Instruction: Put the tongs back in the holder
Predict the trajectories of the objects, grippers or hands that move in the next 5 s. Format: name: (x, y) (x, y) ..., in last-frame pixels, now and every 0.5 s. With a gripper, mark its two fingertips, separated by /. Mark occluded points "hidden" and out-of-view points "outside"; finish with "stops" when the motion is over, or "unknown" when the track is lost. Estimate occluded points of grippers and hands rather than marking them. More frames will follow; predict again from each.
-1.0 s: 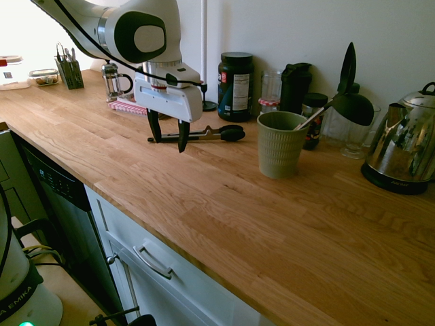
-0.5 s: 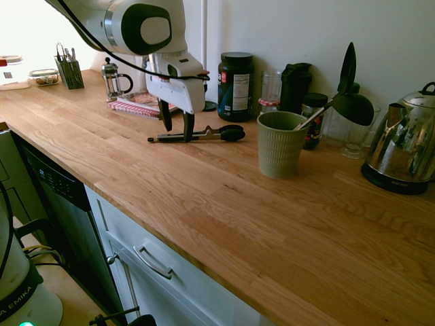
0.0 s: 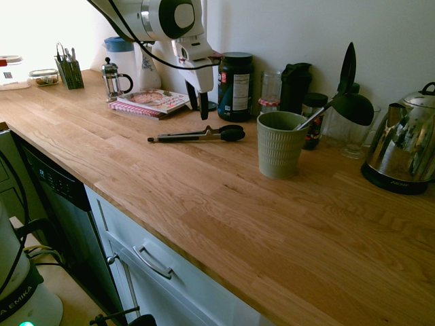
black and silver tongs: (203, 134) (203, 134) (203, 134) (203, 134) (203, 135) (206, 126) (209, 73) (215, 13) (245, 12) (291, 42) (303, 62)
gripper: (206, 118)/(197, 108) (213, 129)/(204, 119) (213, 132)/(205, 122) (214, 134)/(209, 126) (212, 137)/(210, 133) (215, 133)/(215, 133) (216, 67)/(216, 67) outside outside (300, 30)/(300, 30) (316, 51)/(316, 51)

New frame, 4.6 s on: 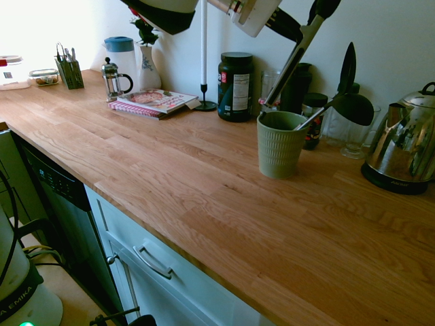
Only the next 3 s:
black and silver tongs: (300, 48) (303, 65) (306, 82) (303, 92) (299, 101) stops
black ladle with steel handle: (333, 114) (333, 114) (333, 114) (333, 113) (330, 106) (329, 108) (329, 110)
black slotted spoon: (335, 95) (335, 95) (335, 95) (334, 95) (326, 92) stops
gripper: (305, 38)/(305, 38) (317, 54)/(317, 54) (309, 78)/(309, 78) (304, 90)/(304, 90) (300, 98)/(300, 98) (300, 97)/(297, 97) (251, 80)/(242, 82)

